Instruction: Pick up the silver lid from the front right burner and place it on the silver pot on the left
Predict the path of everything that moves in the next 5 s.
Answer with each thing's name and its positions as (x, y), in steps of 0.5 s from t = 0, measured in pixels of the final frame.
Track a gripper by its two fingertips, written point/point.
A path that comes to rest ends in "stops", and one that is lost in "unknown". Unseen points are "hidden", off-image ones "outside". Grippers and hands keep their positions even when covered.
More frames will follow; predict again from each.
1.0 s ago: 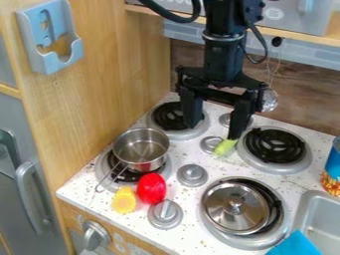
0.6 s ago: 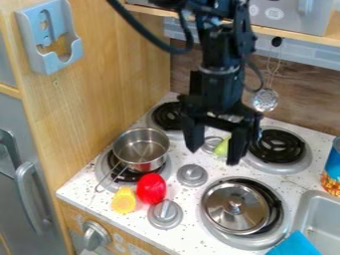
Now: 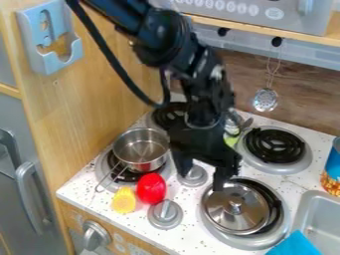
silver lid: (235, 208) (235, 208) (235, 208) (235, 207) (236, 207) (240, 199) (233, 173) (203, 151) (172, 143) (140, 135) (123, 132)
black robot gripper: (183, 177)/(217, 191) (207, 190)/(242, 206) (222, 199)/(258, 214) (220, 209)/(252, 223) (227, 209)/(245, 216) (231, 200)/(245, 205) (225, 174)/(239, 177) (197, 153)/(210, 155) (165, 146)/(178, 146) (134, 138)/(146, 137) (116, 135)/(128, 134)

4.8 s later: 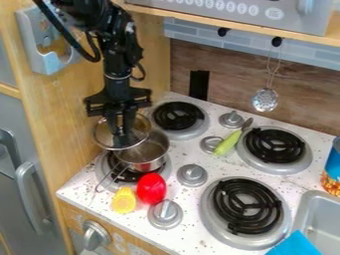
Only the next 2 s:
silver lid: (122, 130) (125, 135) (130, 138) (138, 140) (146, 141)
black robot gripper: (115, 134)/(126, 132) (119, 138)/(131, 136) (124, 142)/(137, 140) (133, 143)/(144, 141) (141, 145)/(152, 143)

